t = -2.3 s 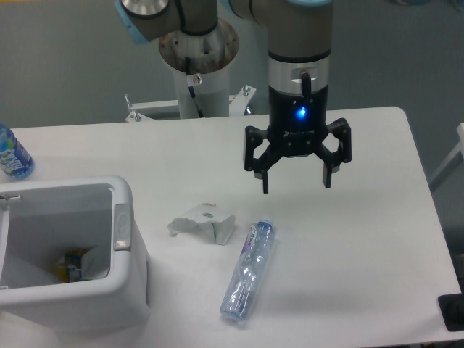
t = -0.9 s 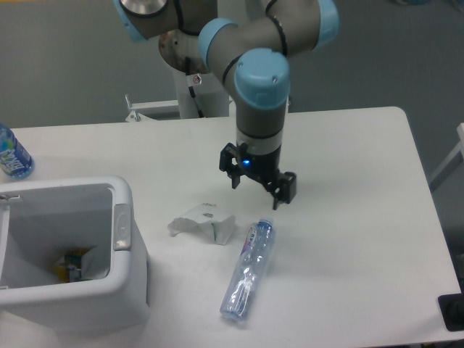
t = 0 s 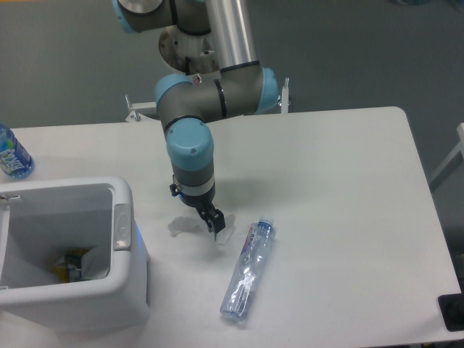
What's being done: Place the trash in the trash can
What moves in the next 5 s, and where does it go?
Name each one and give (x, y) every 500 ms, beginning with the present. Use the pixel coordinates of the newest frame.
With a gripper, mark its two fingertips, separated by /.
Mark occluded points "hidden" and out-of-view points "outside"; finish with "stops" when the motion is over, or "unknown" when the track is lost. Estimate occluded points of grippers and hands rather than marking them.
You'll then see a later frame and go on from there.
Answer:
crumpled white wrapper: (204, 223) (212, 224) (221, 225) (230, 225) (160, 204) (119, 231) (85, 273) stops
gripper: (211, 227)/(189, 200) (202, 218)/(201, 218) (204, 215)/(204, 215) (206, 227)/(206, 227) (161, 196)/(161, 196) (65, 215)/(18, 206) (130, 219)/(61, 213) (265, 243)/(208, 247) (289, 278)/(241, 270) (283, 290)/(241, 280) (266, 298)/(227, 286)

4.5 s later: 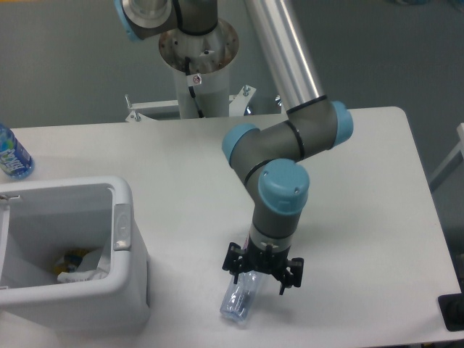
clear plastic bottle: (248, 270) (248, 270) (248, 270) (248, 270) (248, 270) (249, 271) (254, 273) (279, 286) (220, 279) (94, 256) (50, 252)
gripper: (283, 290)/(241, 280) (266, 298)/(227, 286) (261, 303)/(223, 290) (258, 303)/(224, 291) (255, 303)/(226, 293) (254, 303)/(229, 294) (256, 306)/(232, 297) (304, 317)/(269, 316) (264, 285)/(215, 289) (78, 275)/(27, 270) (52, 278)/outside

